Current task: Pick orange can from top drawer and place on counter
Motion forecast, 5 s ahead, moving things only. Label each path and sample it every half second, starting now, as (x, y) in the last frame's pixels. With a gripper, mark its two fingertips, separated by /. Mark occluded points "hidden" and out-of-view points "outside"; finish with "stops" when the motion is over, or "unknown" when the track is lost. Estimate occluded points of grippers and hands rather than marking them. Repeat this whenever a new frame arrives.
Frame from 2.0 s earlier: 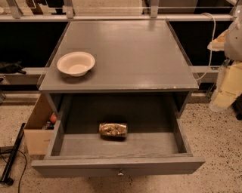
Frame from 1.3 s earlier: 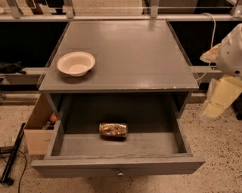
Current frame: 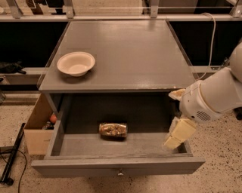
robot gripper with yellow fingers: (166, 148)/(169, 95) (152, 149)/(161, 101) (139, 143)/(152, 101) (135, 143)/(148, 103) (123, 142)/(137, 106) (115, 142)/(128, 108) (112, 141)/(126, 109) (111, 142)/(124, 110) (112, 144)/(124, 113) (113, 144)/(123, 118) (113, 138)/(119, 125)

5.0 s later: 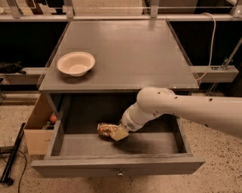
orange can: (111, 131) (111, 131) (112, 130) (119, 127) (131, 121) (141, 105) (145, 100) (149, 88) (153, 77) (146, 72) (143, 69)
robot gripper with yellow fingers: (113, 138)/(119, 125) (113, 138)/(119, 125) (114, 138)/(119, 125) (121, 135)/(126, 122) (132, 130)/(138, 116) (143, 112)/(146, 100) (147, 106)/(148, 94) (149, 96)/(151, 83) (154, 84)/(155, 72) (147, 79)/(148, 67) (144, 75)/(145, 64)

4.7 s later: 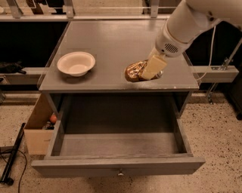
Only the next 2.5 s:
orange can: (143, 70) (142, 68) (141, 65) (142, 66) (148, 73) (152, 78)
robot gripper with yellow fingers: (144, 77)/(146, 65) (143, 74)/(144, 63) (142, 71)/(143, 60) (141, 70)/(143, 56) (141, 73)/(146, 50) (140, 75)/(148, 45)

